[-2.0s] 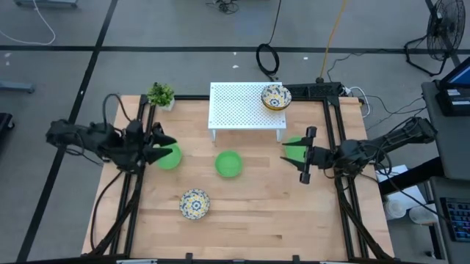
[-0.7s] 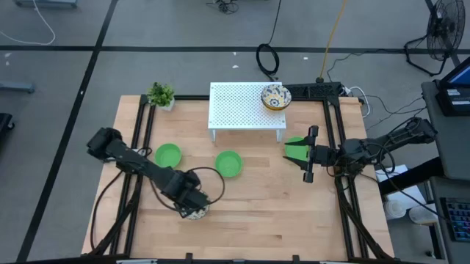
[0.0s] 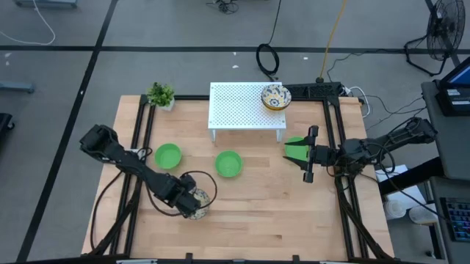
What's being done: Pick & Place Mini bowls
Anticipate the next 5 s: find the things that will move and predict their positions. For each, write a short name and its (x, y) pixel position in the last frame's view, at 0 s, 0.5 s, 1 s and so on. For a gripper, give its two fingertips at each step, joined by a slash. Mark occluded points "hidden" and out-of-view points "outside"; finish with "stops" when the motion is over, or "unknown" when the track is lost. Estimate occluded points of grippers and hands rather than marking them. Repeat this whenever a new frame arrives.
patterned yellow bowl: (195, 204) (197, 206) (199, 207) (204, 200) (216, 180) (224, 180) (217, 193) (211, 200) (215, 184) (224, 177) (233, 169)
robot's left gripper: (177, 193)/(183, 201) (182, 199)/(187, 205) (187, 203)/(187, 203) (199, 185)/(199, 185) (210, 168)/(210, 168) (221, 170)/(221, 170) (219, 182)/(219, 182) (220, 185)/(220, 185) (207, 165)/(207, 165) (207, 159)/(207, 159) (232, 153)/(232, 154)
robot's right gripper: (284, 155)/(286, 144) (284, 155)/(286, 144) (284, 155)/(285, 144) (283, 156)/(285, 145) (272, 167)/(273, 157) (257, 178)/(254, 168) (249, 191)/(244, 186) (247, 192)/(244, 186) (253, 165)/(253, 157) (253, 163)/(253, 158) (249, 160)/(249, 154)

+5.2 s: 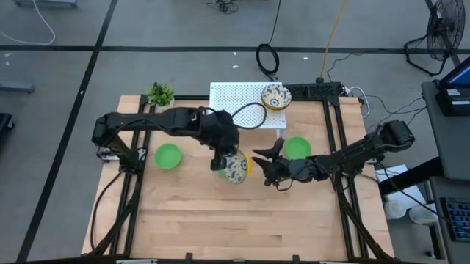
patterned yellow bowl: (237, 166) (246, 179) (247, 174) (245, 161) (239, 138) (236, 118) (240, 117) (243, 114) (244, 119) (242, 122) (259, 92)
robot's left gripper: (237, 150)/(237, 151) (251, 157)/(251, 157) (227, 199)/(227, 199) (236, 141)/(236, 141) (228, 119)/(228, 119) (224, 108)/(224, 108) (229, 109)/(230, 110) (231, 111)/(231, 111) (236, 120)/(238, 123) (240, 130)/(244, 137) (237, 137)/(240, 143)
robot's right gripper: (252, 156)/(253, 150) (252, 150)/(254, 144) (246, 165)/(246, 159) (247, 166)/(246, 160) (250, 138)/(253, 132) (250, 135)/(256, 124) (246, 128)/(254, 114) (251, 117)/(256, 111) (256, 110)/(256, 110) (250, 115)/(250, 115) (268, 79)/(268, 79)

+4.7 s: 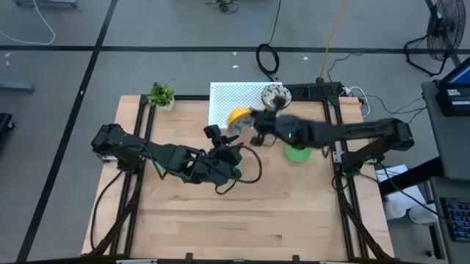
patterned yellow bowl: (240, 121) (266, 81) (271, 79) (277, 87) (277, 95) stops
robot's left gripper: (240, 134)/(243, 141) (235, 135)/(238, 142) (230, 125)/(233, 131) (230, 125)/(233, 132) (230, 125)/(233, 132) (230, 125)/(233, 132) (230, 125)/(233, 132) (230, 125)/(233, 132) (231, 135)/(233, 141) (229, 149)/(231, 155) (226, 156)/(228, 163)
robot's right gripper: (250, 108)/(250, 108) (279, 65)/(279, 65) (281, 72)/(281, 72) (287, 78)/(287, 78) (285, 86)/(285, 86) (284, 86)/(285, 85) (280, 83)/(283, 80) (278, 74)/(281, 71) (281, 84)/(283, 80) (292, 153)/(292, 148) (291, 161)/(292, 156)

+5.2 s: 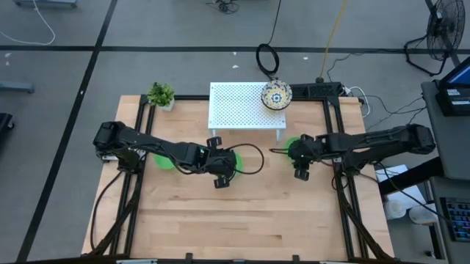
green bowl: (297, 149) (297, 150) (298, 161) (298, 176) (300, 189) (306, 187) (313, 186) (310, 185) (292, 185) (274, 184) (271, 156)
robot's left gripper: (229, 157)/(231, 163) (230, 157)/(232, 163) (231, 157)/(232, 164) (231, 157)/(232, 163) (233, 156)/(234, 162) (233, 155)/(234, 161) (233, 155)/(234, 161) (232, 155)/(234, 161) (232, 155)/(234, 161) (232, 155)/(234, 161) (241, 154)/(243, 161)
robot's right gripper: (291, 162)/(293, 158) (296, 164)/(297, 159) (301, 188)/(300, 183) (298, 201)/(296, 196) (301, 201)/(302, 198) (311, 185)/(314, 181) (304, 180)/(306, 176) (319, 174)/(322, 170) (310, 175)/(313, 172) (275, 173)/(275, 173) (280, 121)/(281, 121)

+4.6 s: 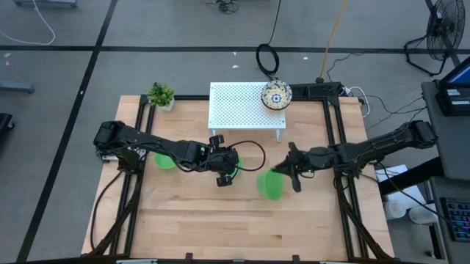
green bowl: (270, 184) (271, 149) (274, 121) (279, 111) (279, 106) (276, 104) (267, 104) (243, 95) (215, 70) (211, 81) (217, 104)
robot's left gripper: (232, 155)/(234, 162) (246, 153)/(248, 160) (264, 143)/(265, 150) (262, 113)/(266, 120) (262, 104)/(267, 111) (260, 98)/(264, 103) (261, 101)/(261, 101) (232, 88)/(232, 88) (185, 54)/(185, 54) (204, 74)/(204, 74) (210, 100)/(210, 100)
robot's right gripper: (272, 170)/(272, 170) (283, 118)/(283, 118) (290, 116)/(290, 116) (294, 107)/(294, 107) (293, 106)/(293, 106) (288, 108)/(288, 108) (277, 116)/(283, 111) (278, 127)/(291, 114) (281, 128)/(293, 116) (282, 127)/(294, 115) (282, 124)/(295, 113)

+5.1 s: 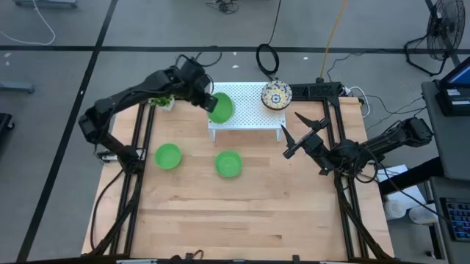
green bowl: (220, 108) (229, 108) stops
robot's left gripper: (213, 103)/(213, 103) (222, 103)/(223, 103) (220, 101)/(223, 102) (216, 84)/(221, 90) (173, 127)/(179, 133) (170, 155)/(175, 160) (166, 158)/(173, 163) (163, 162)/(170, 166) (169, 161)/(175, 166) (174, 161)/(180, 166) (174, 165)/(179, 170)

